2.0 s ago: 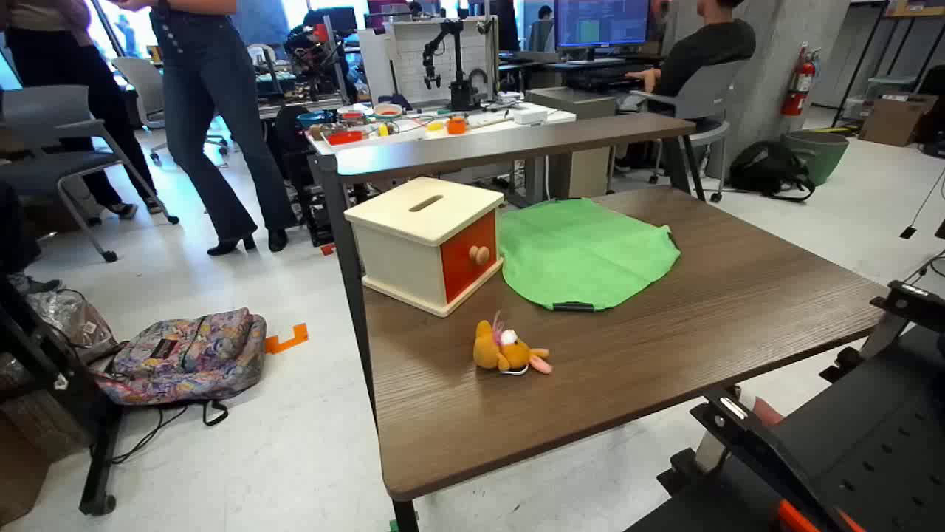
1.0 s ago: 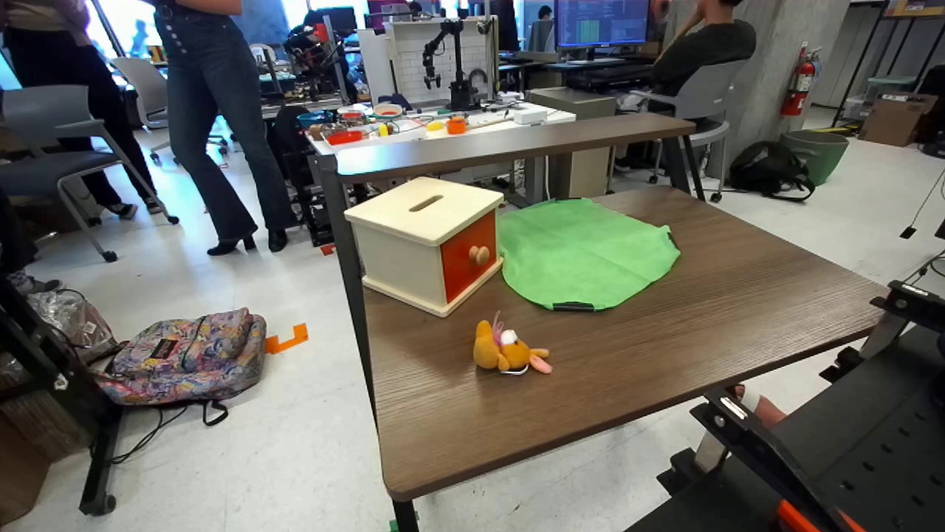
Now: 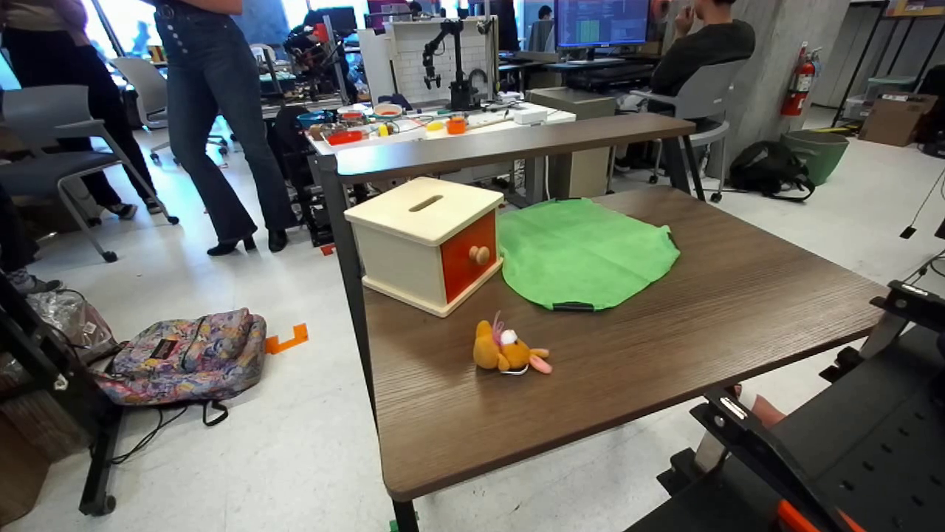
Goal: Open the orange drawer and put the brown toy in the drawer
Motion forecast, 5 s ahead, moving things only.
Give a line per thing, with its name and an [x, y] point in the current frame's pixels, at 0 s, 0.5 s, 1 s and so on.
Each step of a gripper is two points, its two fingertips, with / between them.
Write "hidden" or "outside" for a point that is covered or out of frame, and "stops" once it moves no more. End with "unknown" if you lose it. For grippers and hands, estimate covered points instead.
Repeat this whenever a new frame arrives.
gripper: outside [699, 78]/[669, 92] [603, 164]/[575, 192] [551, 207]/[524, 238] [506, 221]/[477, 253] [496, 231]/[466, 263] [502, 235]/[472, 266] [501, 245]/[468, 275] [491, 247]/[460, 270] [484, 262]/[472, 270] [494, 266]/[483, 274]

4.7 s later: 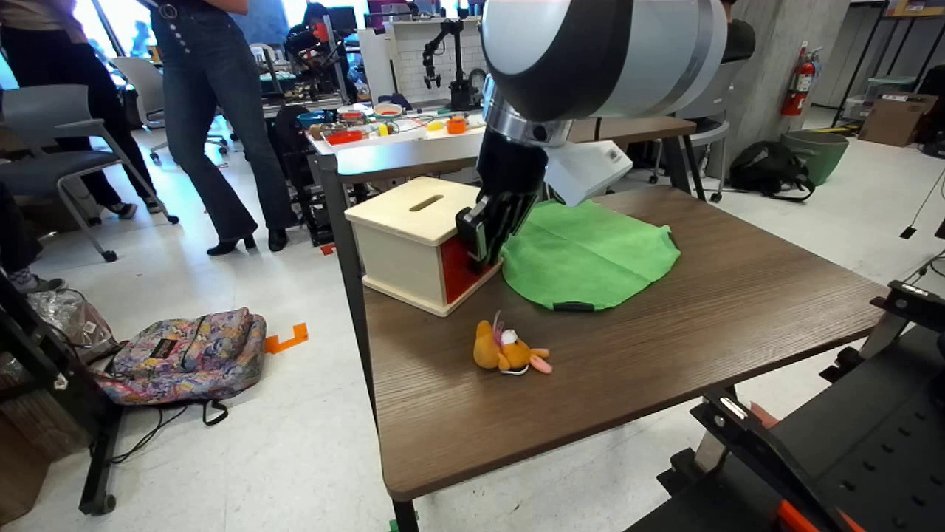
wooden drawer with orange front: [449, 248] [468, 256] [488, 264] [499, 267] stops
gripper: [486, 263]/[475, 271] [505, 270]/[494, 278] [532, 283]/[522, 291] [551, 288]/[534, 302] [571, 281]/[535, 310] [590, 297]/[556, 333] [575, 300]/[539, 339] [552, 323]/[513, 368] [533, 327]/[492, 374] [517, 335]/[488, 369] [511, 348]/[503, 358]

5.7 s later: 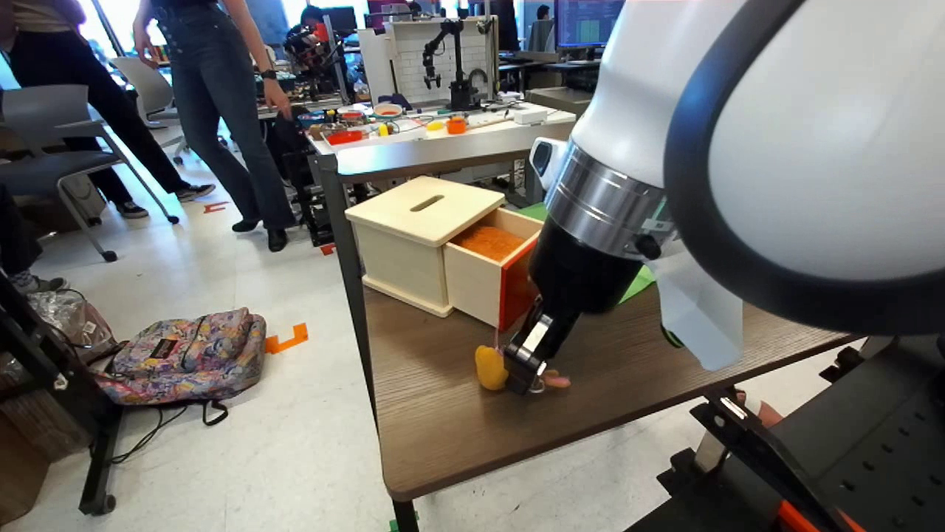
brown plush toy: [515, 371] [485, 278] [476, 165] [514, 135] [539, 159] [535, 188] [518, 213] [513, 222] [508, 230] stops
gripper: [521, 378]/[514, 387] [488, 288]/[480, 295] [480, 180]/[471, 183] [519, 151]/[510, 152] [545, 173]/[537, 175] [540, 202]/[533, 205] [526, 225]/[519, 229] [521, 231]/[514, 235] [516, 243]/[510, 247] [518, 241]/[507, 248] [524, 232]/[490, 252]

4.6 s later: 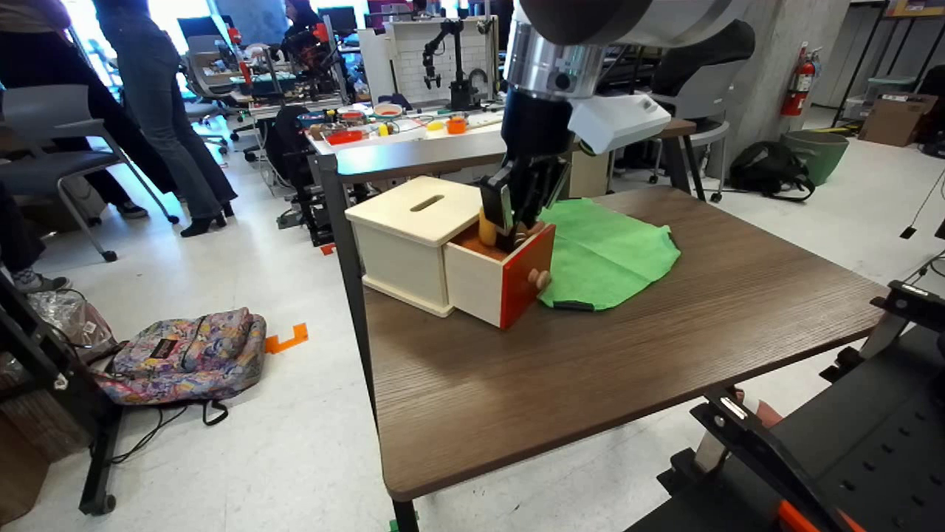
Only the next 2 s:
gripper: [520, 239]/[504, 248] [524, 231]/[485, 253] [514, 228]/[476, 248] [506, 212]/[459, 233] [502, 182]/[451, 193]

